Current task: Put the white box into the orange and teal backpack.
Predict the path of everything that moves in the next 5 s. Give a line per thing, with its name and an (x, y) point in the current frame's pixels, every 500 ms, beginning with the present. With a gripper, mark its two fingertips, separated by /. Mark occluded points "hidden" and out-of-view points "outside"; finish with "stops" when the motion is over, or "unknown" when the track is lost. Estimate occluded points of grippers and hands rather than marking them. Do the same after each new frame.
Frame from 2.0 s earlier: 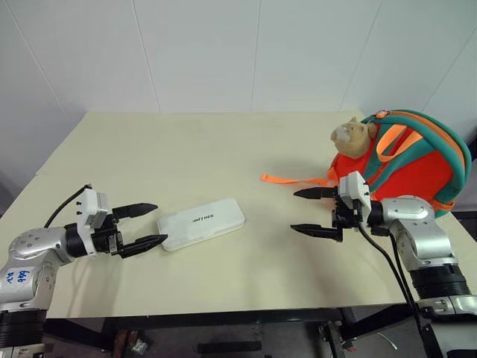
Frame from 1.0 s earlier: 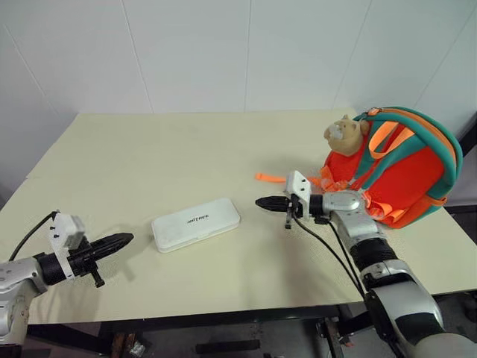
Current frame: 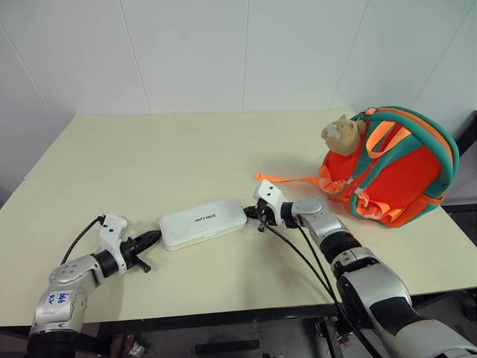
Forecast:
white box: (203, 225) (213, 227) (224, 228) (226, 228) (226, 228) (226, 228) (226, 228) (226, 228) (221, 226) (220, 228) (215, 224)
orange and teal backpack: (391, 166) (396, 168) (401, 170) (401, 170) (399, 169) (401, 170) (402, 171) (402, 171) (408, 172) (404, 171) (399, 169)
tan plush keychain: (344, 136) (348, 137) (352, 138) (352, 138) (350, 138) (352, 138) (353, 139) (353, 139) (358, 139) (355, 139) (350, 138)
left gripper: (160, 232)/(162, 234) (169, 230)/(171, 232) (181, 226)/(182, 228) (170, 226)/(175, 232) (149, 226)/(159, 238) (171, 230)/(177, 230) (186, 231)/(192, 227) (191, 231)/(197, 225) (203, 231)/(210, 226) (205, 232)/(211, 229) (200, 231)/(205, 229)
right gripper: (242, 210)/(242, 212) (253, 219)/(253, 222) (266, 227)/(266, 229) (277, 225)/(276, 234) (291, 219)/(288, 241) (282, 210)/(274, 228) (275, 221)/(265, 236) (269, 224)/(259, 239) (262, 226)/(251, 240) (263, 227)/(252, 242) (291, 217)/(276, 231)

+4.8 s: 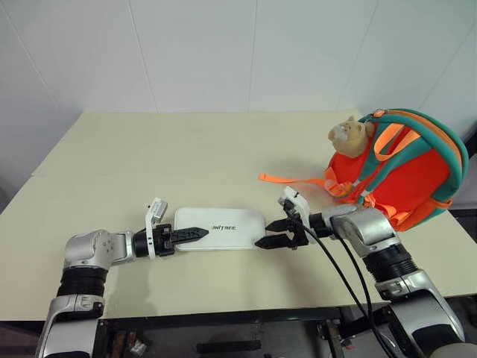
white box: (220, 229) (207, 218) (204, 209) (203, 205) (184, 202) (169, 200) (155, 197) (136, 192) (159, 182) (181, 169) (202, 173)
orange and teal backpack: (399, 169) (399, 169) (399, 169) (398, 169) (392, 168) (351, 170) (310, 183) (285, 201) stops
tan plush keychain: (350, 138) (350, 138) (350, 138) (350, 138) (343, 137) (297, 141) (259, 164) (242, 195) (243, 198) (242, 199) (239, 200)
left gripper: (205, 234)/(209, 232) (193, 227)/(197, 224) (189, 221)/(194, 217) (189, 217)/(194, 213) (172, 214)/(176, 210) (158, 212)/(162, 209) (145, 210)/(149, 206) (129, 205)/(133, 201) (148, 197)/(152, 193) (168, 186)/(173, 185) (187, 187)/(192, 189)
right gripper: (265, 228)/(254, 244) (330, 200)/(309, 212) (368, 180)/(343, 186) (379, 170)/(354, 169) (356, 173)/(340, 171) (303, 176)/(295, 175) (280, 197)/(274, 197) (291, 227)/(287, 230) (291, 230)/(286, 233) (289, 230)/(284, 233) (287, 231)/(282, 234)

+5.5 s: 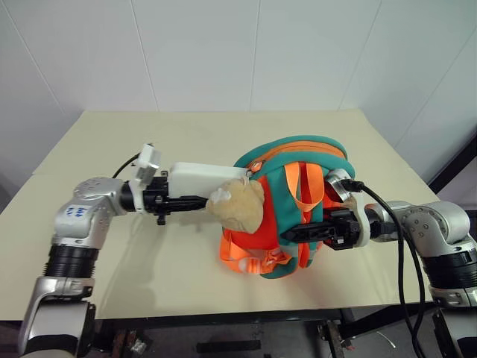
orange and teal backpack: (287, 204) (285, 204) (282, 204) (279, 204) (278, 204) (277, 204) (277, 204) (277, 204) (276, 206) (274, 206) (272, 205)
tan plush keychain: (236, 205) (232, 203) (229, 203) (229, 204) (234, 205) (240, 206) (243, 205) (238, 204) (215, 201) (203, 213) (192, 225)
left gripper: (207, 196)/(212, 201) (245, 189)/(248, 200) (255, 179)/(257, 200) (230, 169)/(234, 206) (230, 177)/(232, 211) (230, 184)/(230, 216) (243, 191)/(246, 223) (242, 192)/(248, 217) (220, 189)/(225, 207) (210, 202)/(215, 218) (199, 214)/(204, 230)
right gripper: (284, 233)/(279, 236) (280, 231)/(275, 234) (277, 230)/(273, 233) (275, 231)/(271, 234) (274, 231)/(269, 234) (272, 231)/(267, 234) (271, 231)/(267, 234) stops

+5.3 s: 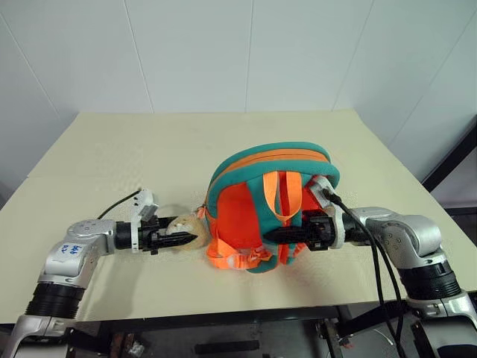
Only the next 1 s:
left gripper: (193, 222)/(198, 236) (171, 215)/(180, 240) (156, 210)/(164, 241)
right gripper: (268, 233)/(263, 236) (301, 228)/(296, 246) (339, 221)/(338, 254)

